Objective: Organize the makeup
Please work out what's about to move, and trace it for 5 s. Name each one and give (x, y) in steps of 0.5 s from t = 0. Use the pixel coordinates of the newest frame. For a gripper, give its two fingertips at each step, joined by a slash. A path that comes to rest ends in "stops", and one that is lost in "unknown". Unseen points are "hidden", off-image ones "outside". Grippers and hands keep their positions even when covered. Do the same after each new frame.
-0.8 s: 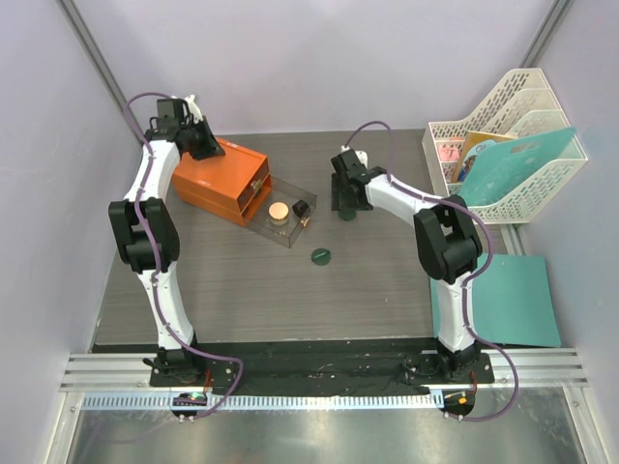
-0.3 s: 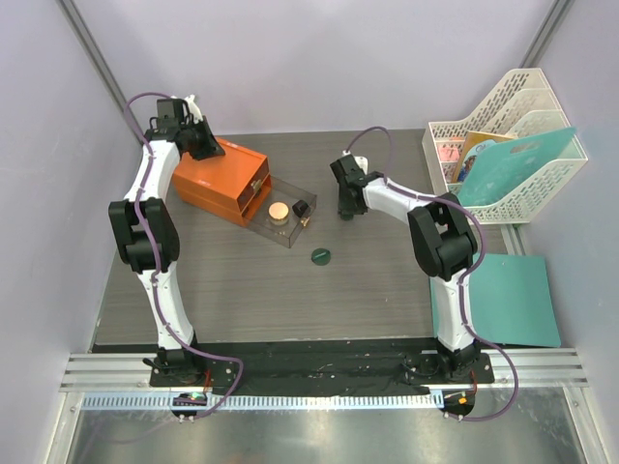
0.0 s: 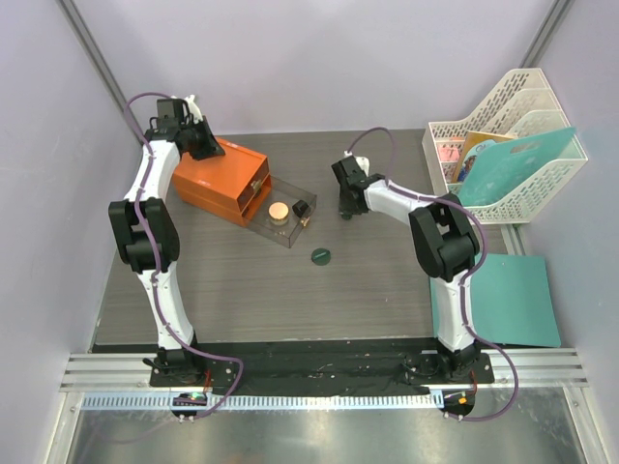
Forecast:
dark green round compact: (346, 213) (338, 193) (299, 200) (269, 219) (265, 225) stops
dark green round compact: (321, 256) (321, 256) (321, 256) (321, 256) (321, 256) (321, 256) (319, 243) (297, 205) (282, 204) stops
right gripper: (341, 213)/(353, 214) (333, 195)/(344, 197) (296, 200)/(309, 202) (286, 215)/(299, 215) (307, 238)/(320, 238) (318, 253)/(328, 252) (318, 239)/(326, 238) (299, 201)/(308, 202) (279, 198)/(295, 197) (323, 196)/(330, 197) (320, 217)/(324, 219)

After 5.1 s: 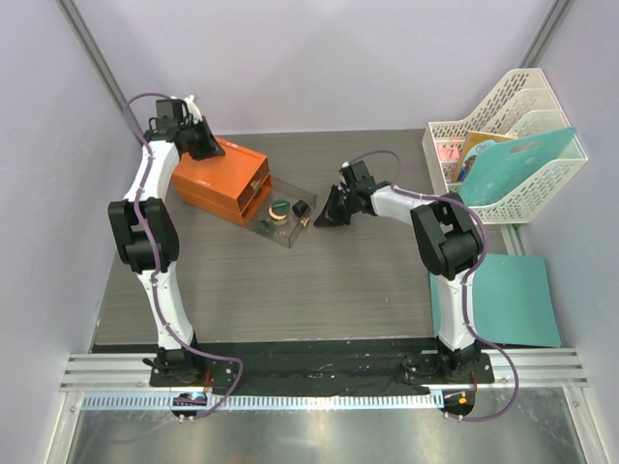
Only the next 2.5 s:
dark green round compact: (265, 225) (254, 220) hidden hidden hidden hidden
clear drawer with gold knob: (281, 212) (271, 207) (237, 192) stops
small black makeup container: (301, 208) (289, 202) hidden hidden hidden hidden
left gripper: (221, 155)/(224, 153) (221, 155)/(224, 153) (221, 155)/(224, 153) (212, 157)/(225, 153) (203, 160)/(225, 153) (196, 165)/(227, 156)
right gripper: (314, 224)/(318, 226) (299, 214)/(303, 216) (266, 198)/(270, 200) (286, 198)/(295, 199) (308, 198)/(322, 198) (331, 199)/(350, 199)

